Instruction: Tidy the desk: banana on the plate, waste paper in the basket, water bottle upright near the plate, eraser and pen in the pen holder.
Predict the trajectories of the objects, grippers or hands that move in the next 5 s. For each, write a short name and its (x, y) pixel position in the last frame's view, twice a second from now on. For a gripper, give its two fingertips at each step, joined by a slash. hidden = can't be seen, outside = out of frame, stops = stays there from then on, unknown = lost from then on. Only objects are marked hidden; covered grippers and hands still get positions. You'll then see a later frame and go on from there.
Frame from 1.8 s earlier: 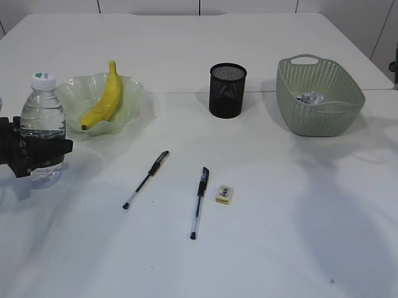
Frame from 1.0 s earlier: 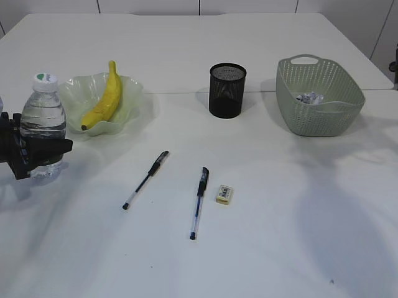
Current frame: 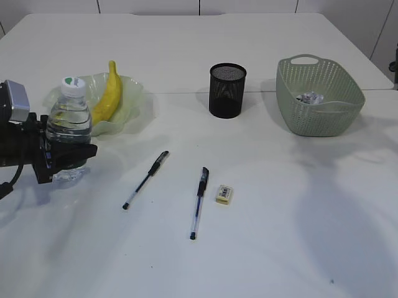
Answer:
clear water bottle with green label: (70, 131) (76, 132) (75, 128) (75, 112) (78, 113) (81, 119) (82, 119) (83, 121) (87, 118) (93, 115) (94, 119)
robot's left gripper: (90, 137)/(97, 151) (99, 138)/(105, 152) (98, 136)/(105, 149) (98, 118)/(104, 130) (101, 126)/(108, 137) (102, 127)/(108, 138) (103, 127)/(110, 139) (104, 128)/(110, 141) (108, 124)/(114, 135) (114, 125)/(120, 135) (114, 126)/(120, 136)

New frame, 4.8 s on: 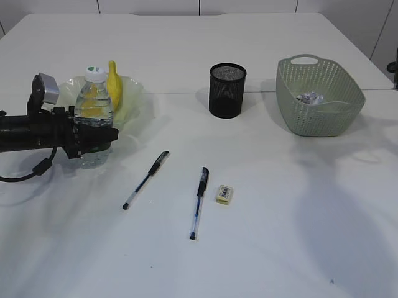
clear water bottle with green label: (94, 119) (94, 120) (95, 117) (95, 115) (97, 115) (102, 116) (108, 116) stops
robot's left gripper: (114, 126)/(120, 136) (115, 127)/(121, 138) (115, 125)/(121, 136) (113, 123)/(119, 134) (114, 121)/(120, 132) (120, 123)/(126, 134) (128, 124)/(133, 136) stops

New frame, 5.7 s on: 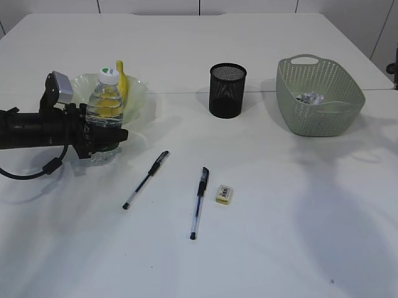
robot's left gripper: (124, 125)/(130, 137) (123, 124)/(130, 137) (118, 124)/(126, 135) (118, 124)/(126, 135) (118, 124)/(126, 135) (119, 124)/(125, 134) (119, 124)/(125, 134) (120, 122)/(126, 132) (128, 118)/(134, 129) (128, 114)/(134, 126) (129, 117)/(135, 129)

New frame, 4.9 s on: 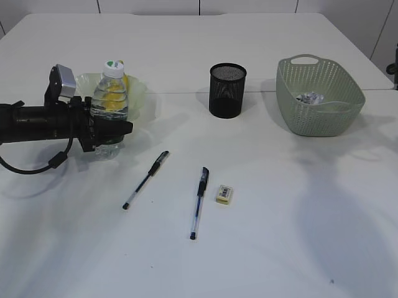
clear water bottle with green label: (110, 111) (110, 111) (111, 113) (112, 116) (113, 118) (113, 118) (114, 118) stops
robot's left gripper: (129, 118)/(135, 129) (129, 117)/(135, 129) (130, 118)/(136, 129) (132, 126)/(137, 137) (132, 126)/(137, 137) (132, 126)/(137, 137) (133, 126)/(139, 137) stops

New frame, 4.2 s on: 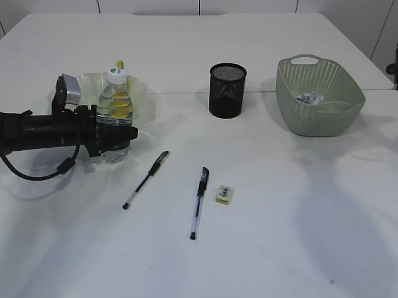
clear water bottle with green label: (116, 117) (116, 117) (116, 117) (116, 117) (116, 117) (116, 117) (116, 117) (119, 117) (124, 118) stops
yellow banana: (117, 96) (117, 96) (117, 96) (117, 96) (116, 96) (114, 96) (114, 96) (110, 96) (105, 97) stops
robot's left gripper: (134, 126)/(140, 136) (135, 126)/(141, 136) (135, 126)/(141, 136) (136, 128)/(141, 137) (137, 129)/(142, 138) (137, 129)/(142, 138) (137, 129)/(142, 138) (146, 131)/(151, 141) stops

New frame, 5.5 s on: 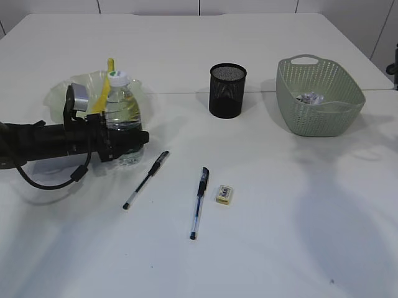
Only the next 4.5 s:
robot's left gripper: (145, 133)/(151, 144) (145, 136)/(152, 148) (144, 134)/(151, 146) (144, 133)/(151, 146) (143, 124)/(150, 137) (142, 114)/(150, 127) (140, 98)/(148, 112) (137, 76)/(145, 90) (131, 52)/(141, 67) (104, 11)/(120, 27)

